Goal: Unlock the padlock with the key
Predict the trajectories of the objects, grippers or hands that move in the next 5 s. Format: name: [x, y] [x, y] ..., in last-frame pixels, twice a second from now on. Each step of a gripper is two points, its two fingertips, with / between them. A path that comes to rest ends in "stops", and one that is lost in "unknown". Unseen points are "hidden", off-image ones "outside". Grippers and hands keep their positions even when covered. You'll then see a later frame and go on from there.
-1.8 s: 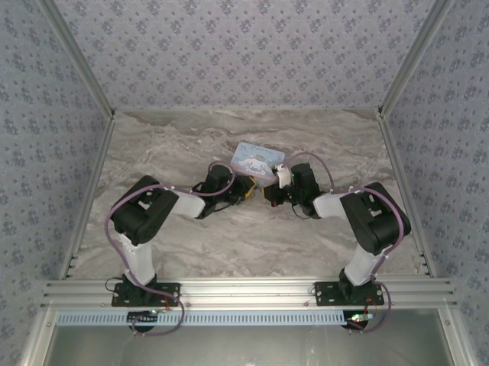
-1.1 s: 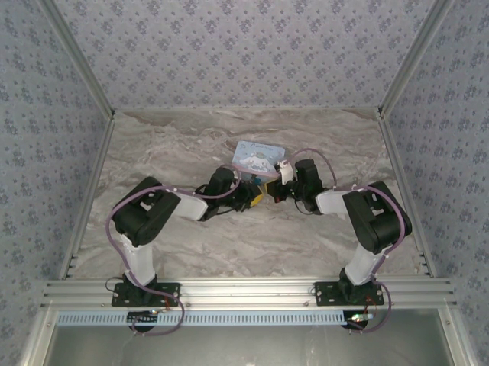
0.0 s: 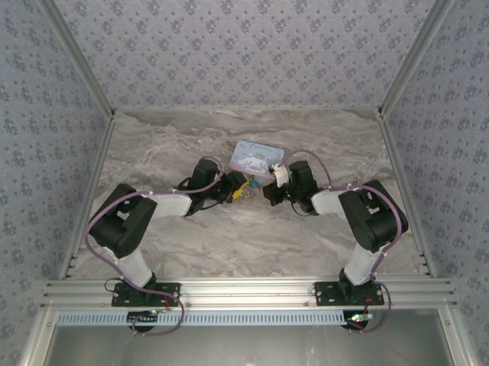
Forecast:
robot's right gripper: [261, 189]/[262, 189] [261, 189]/[262, 189] [261, 189]/[261, 189] [261, 189]/[261, 189] [261, 189]/[261, 189] [260, 189]/[261, 188] [260, 189]/[260, 188] [260, 189]/[260, 188] [263, 190]/[263, 189] [262, 191]/[263, 191] [271, 172]/[271, 172]

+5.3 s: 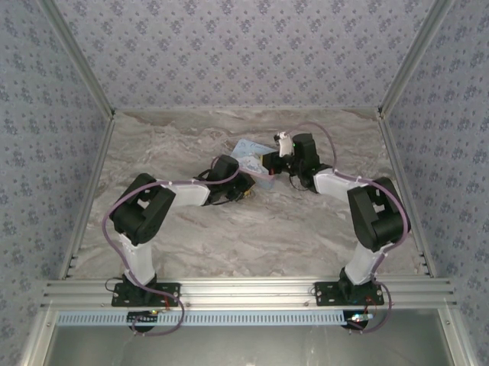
robot's left gripper: [249, 188]/[252, 184] [249, 188]/[253, 183] [249, 186]/[255, 181] [242, 181]/[253, 177] [239, 174]/[254, 171] [241, 178]/[255, 176] [247, 178]/[257, 176] [248, 179]/[258, 177] [251, 179]/[259, 177] stops

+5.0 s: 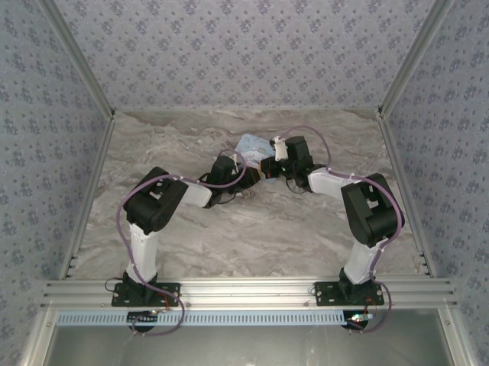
robot's left gripper: [254, 179]/[260, 175] [254, 179]/[260, 175] [254, 179]/[260, 176] [255, 180]/[260, 176] [256, 180]/[260, 177] [256, 181]/[259, 178] [259, 185]/[262, 181] stops
robot's right gripper: [261, 165]/[261, 165] [260, 165]/[261, 165] [260, 165]/[261, 165] [260, 165]/[260, 165] [260, 165]/[261, 165] [274, 183]/[274, 183] [275, 195]/[275, 195] [273, 193]/[273, 193] [270, 190]/[270, 189] stops

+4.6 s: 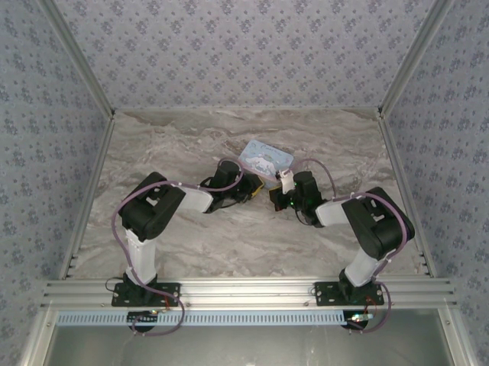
light blue cartoon tin box: [265, 164] [265, 164] [265, 164] [265, 164] [265, 164] [264, 163] [261, 161] [259, 160] [258, 159] stops
robot's right gripper: [269, 191]/[270, 191] [269, 191]/[269, 191] [269, 191]/[270, 191] [269, 191]/[270, 191] [269, 191]/[269, 191] [268, 188]/[269, 188] [266, 187]/[267, 187] [264, 186]/[265, 186] [264, 184]/[264, 183] [263, 184]/[263, 183] [260, 182]/[260, 181]

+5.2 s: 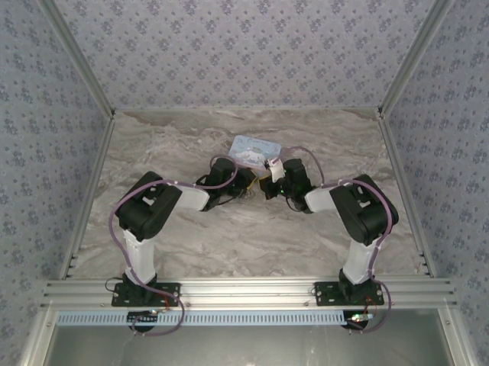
robot's left gripper: [254, 181]/[256, 178] [254, 184]/[258, 177] [241, 185]/[248, 173] [239, 186]/[243, 177] [244, 187]/[247, 180] [247, 182]/[248, 181] [246, 184]/[247, 183] [247, 184]/[248, 183] stops
robot's right gripper: [259, 180]/[259, 180] [257, 181]/[258, 181] [257, 185]/[257, 185] [252, 186]/[253, 186] [251, 186]/[251, 186] [251, 185]/[252, 186] [255, 179]/[266, 182] [259, 195]/[271, 180] [258, 203]/[264, 188] [253, 194]/[257, 185] [256, 189]/[258, 186]

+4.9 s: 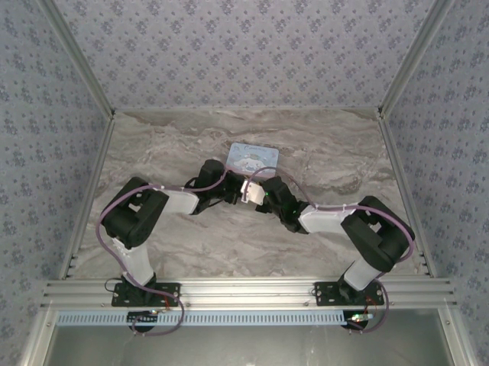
robot's left gripper: [250, 185]/[251, 184] [250, 185]/[251, 184] [250, 184]/[250, 183] [247, 188]/[250, 177] [225, 175]/[232, 160] [214, 172]/[223, 156] [215, 162]/[228, 149] [223, 176]/[234, 164] stops
robot's right gripper: [256, 189]/[258, 186] [256, 188]/[256, 187] [254, 189]/[255, 188] [254, 190]/[254, 189] [254, 202]/[255, 203] [258, 197]/[267, 203] [249, 187]/[261, 190] [243, 187]/[255, 189] [241, 184]/[251, 185] [246, 183]/[252, 184] [248, 185]/[251, 186]

